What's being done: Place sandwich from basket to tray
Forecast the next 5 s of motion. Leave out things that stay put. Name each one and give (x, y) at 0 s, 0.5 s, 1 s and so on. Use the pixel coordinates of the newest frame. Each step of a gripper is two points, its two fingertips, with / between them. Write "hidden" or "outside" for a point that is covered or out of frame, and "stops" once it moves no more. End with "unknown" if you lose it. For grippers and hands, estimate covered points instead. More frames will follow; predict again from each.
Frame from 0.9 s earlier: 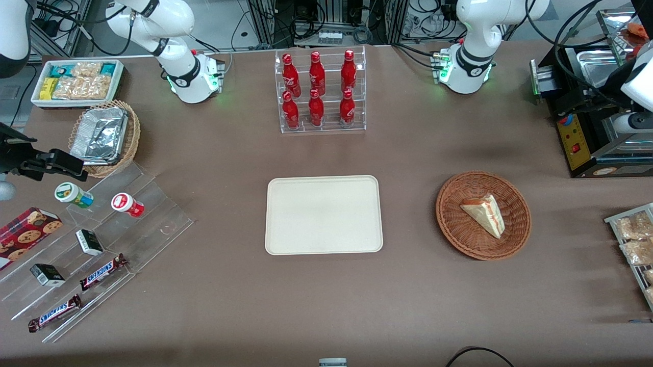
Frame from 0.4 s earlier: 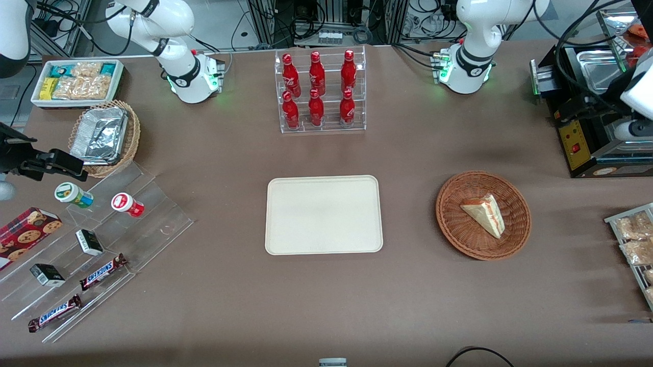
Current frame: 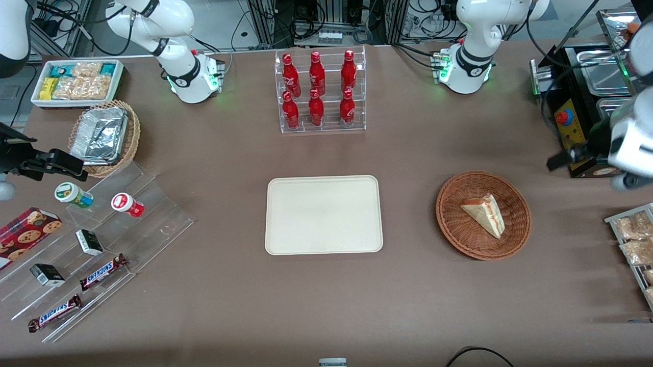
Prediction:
triangular sandwich: (485, 214) (485, 214) (485, 214) (485, 214) (485, 214) (462, 213) (425, 212) (389, 211) (340, 215) (326, 219) (324, 219)
gripper: (549, 168)/(585, 155) (525, 206)/(546, 183) (494, 211)/(513, 190) (478, 209)/(497, 190) (478, 213)/(494, 196) (487, 210)/(493, 203) (468, 194)/(473, 190) (382, 188)/(388, 186) (332, 197)/(337, 197) (323, 205)/(328, 205) (313, 209)/(333, 208)

